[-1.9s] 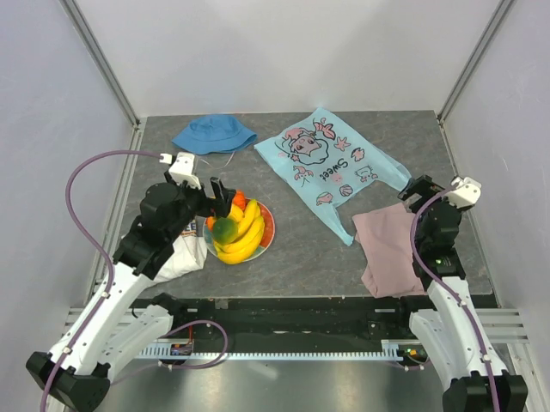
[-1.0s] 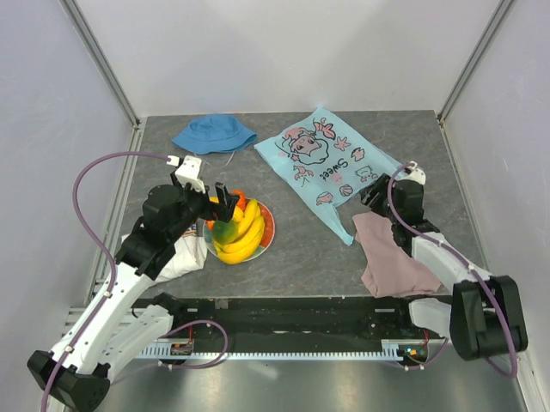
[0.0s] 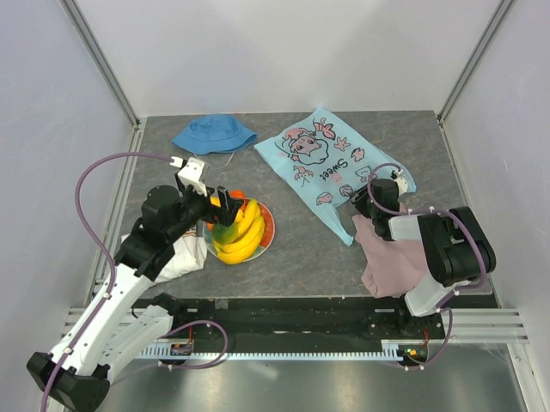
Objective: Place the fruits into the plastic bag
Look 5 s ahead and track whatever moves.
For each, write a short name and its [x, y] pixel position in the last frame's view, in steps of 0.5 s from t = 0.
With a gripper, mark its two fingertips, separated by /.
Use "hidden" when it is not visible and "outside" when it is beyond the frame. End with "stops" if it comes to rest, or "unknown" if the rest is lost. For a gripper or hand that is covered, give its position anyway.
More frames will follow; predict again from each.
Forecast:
light blue plastic bag: [329, 162] [329, 162] [327, 163] [322, 171] [311, 191] [308, 196] [308, 197] [308, 192] [315, 187] stops
robot's left gripper: [215, 189]/[242, 199] [215, 189]/[242, 199] [215, 191]/[242, 201] [233, 195]/[255, 207] [270, 198]/[290, 212] [299, 210]/[317, 226] [310, 209]/[326, 221] [318, 208]/[318, 208] [312, 196]/[312, 196] stops
robot's right gripper: [350, 194]/[357, 200] [350, 191]/[351, 192] [348, 177]/[348, 177] [341, 175]/[341, 175] [324, 201]/[324, 201] [323, 203]/[323, 203] [322, 202]/[322, 202] [325, 198]/[334, 201] [340, 214]/[354, 219] [339, 223]/[354, 230] [334, 214]/[347, 221]

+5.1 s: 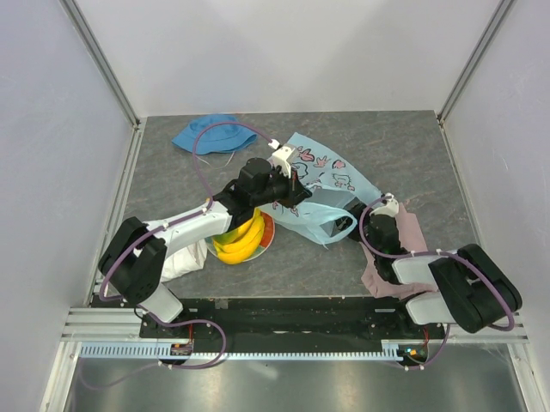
light blue plastic bag: [316, 188] [316, 188] [315, 188] [324, 181] [329, 152] [335, 155] [329, 157] [323, 160] [318, 167] [319, 172] [310, 180]
robot's left gripper: [311, 194]/[311, 194] [306, 193]/[306, 193] [307, 193]/[307, 193] [290, 177]/[290, 177] [270, 155]/[273, 156] [278, 159]/[291, 168] [278, 144]/[294, 154] [277, 145]/[294, 155] [291, 161]/[293, 162] [267, 160]/[267, 160] [265, 157]/[281, 160]
robot's right gripper: [333, 213]/[346, 220] [330, 199]/[341, 205] [329, 208]/[342, 215] [342, 205]/[342, 205] [374, 159]/[374, 159] [365, 149]/[365, 149] [358, 144]/[358, 144] [355, 150]/[355, 150] [352, 153]/[352, 153] [374, 152]/[374, 152] [355, 166]/[355, 166]

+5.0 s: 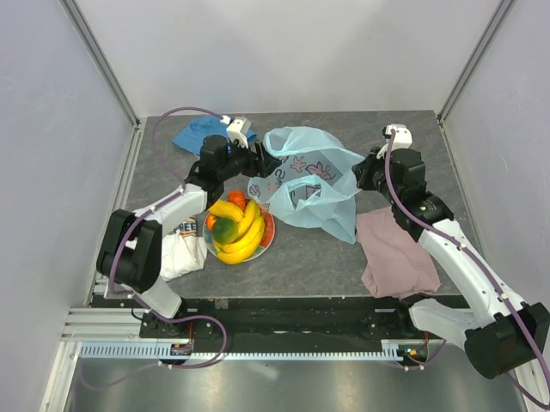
yellow oblong fruit: [226, 209] [226, 209] [226, 209] [226, 209] [226, 209] [226, 209] [226, 209] [226, 209] [227, 207] [226, 199] [244, 174]
robot's left gripper: [264, 158]/[281, 162] [245, 181]/[265, 183] [206, 189]/[227, 180] [200, 206]/[216, 192] [206, 211]/[219, 197] [209, 210]/[221, 197] [211, 209]/[220, 198] [209, 207]/[215, 198] [210, 205]/[216, 197] [208, 195]/[214, 188] [226, 158]/[235, 159]

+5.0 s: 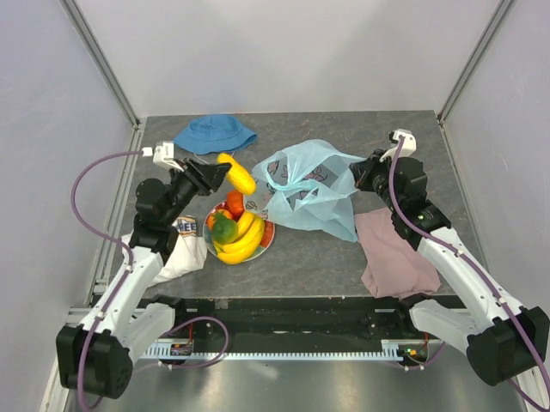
yellow oblong fruit: [237, 173] [303, 179] [325, 172] [328, 175] [328, 185] stops
robot's left gripper: [220, 164]/[229, 163] [296, 160]/[307, 168] [320, 157]/[331, 167] [322, 159]/[332, 169] [323, 174]/[333, 184] [318, 177]/[333, 191] [317, 177]/[334, 192] [312, 171]/[324, 190] [273, 166]/[290, 178] [232, 196]/[254, 197] [209, 215]/[235, 213]

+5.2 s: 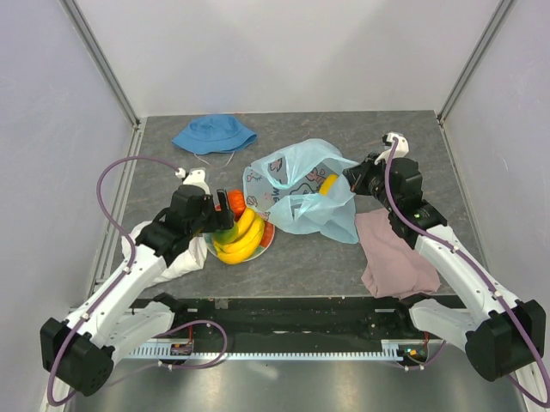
green mango: [224, 230] [224, 230] [224, 230] [224, 230] [224, 230] [225, 228] [228, 216] [259, 201] [295, 187] [316, 177] [318, 183]
robot's left gripper: [207, 217]/[232, 214] [208, 225]/[234, 222] [210, 229]/[235, 227] [213, 231]/[237, 229] [215, 231]/[236, 229] [216, 230]/[236, 228] [215, 217]/[235, 217] [248, 207]/[267, 212] [287, 180]/[306, 187] [307, 176]/[326, 183] [311, 180]/[328, 186]

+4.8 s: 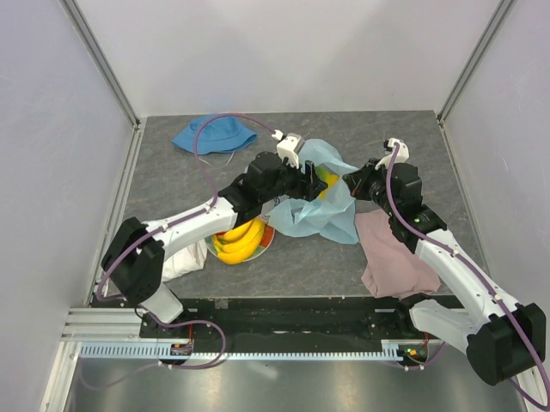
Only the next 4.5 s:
green mango: [317, 179] [320, 188] [320, 195] [319, 197] [313, 199] [309, 202] stops
robot's left gripper: [308, 178]/[326, 184] [312, 187]/[329, 193] [312, 195]/[329, 201] [312, 195]/[332, 202] [312, 185]/[333, 194] [308, 190]/[328, 201] [294, 194]/[314, 210] [265, 183]/[289, 193] [220, 186]/[246, 183] [213, 195]/[239, 190]

